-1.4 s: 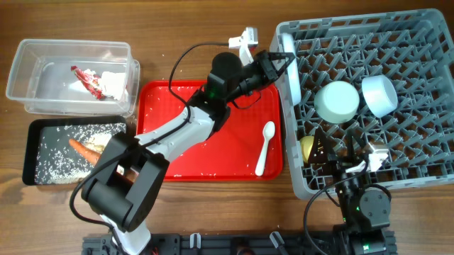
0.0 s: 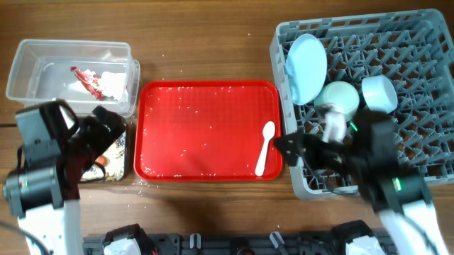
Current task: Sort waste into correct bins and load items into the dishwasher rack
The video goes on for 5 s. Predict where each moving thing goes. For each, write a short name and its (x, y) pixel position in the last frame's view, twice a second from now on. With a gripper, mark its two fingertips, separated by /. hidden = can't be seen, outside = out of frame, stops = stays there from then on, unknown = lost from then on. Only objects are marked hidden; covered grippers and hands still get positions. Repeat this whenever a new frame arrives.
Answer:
white plastic spoon: (265, 147) (258, 146) (250, 145) (243, 145) (243, 147) (248, 147) (252, 146) (258, 143) (259, 141) hidden hidden
robot's left gripper: (89, 144)/(117, 116) (101, 148)/(127, 120) stops
robot's right gripper: (276, 142)/(302, 142) (252, 148)/(275, 150) (259, 144)/(260, 144) (238, 146)/(257, 140) (246, 151)/(247, 150) (267, 121)/(276, 119) (257, 164)/(258, 164) (268, 140)/(268, 140) (253, 138)/(263, 135) (277, 110)/(278, 110) (284, 100)/(312, 91)

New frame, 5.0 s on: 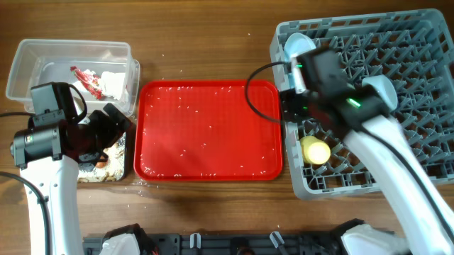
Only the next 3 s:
robot's left gripper: (102, 149)/(128, 121) (102, 149)/(128, 120) (102, 149)/(128, 121) (102, 147)/(129, 120) (105, 135)/(139, 127) (115, 138)/(148, 131) unknown
robot's right gripper: (284, 100)/(312, 91) (326, 144)/(373, 124) (313, 134)/(353, 123) stops

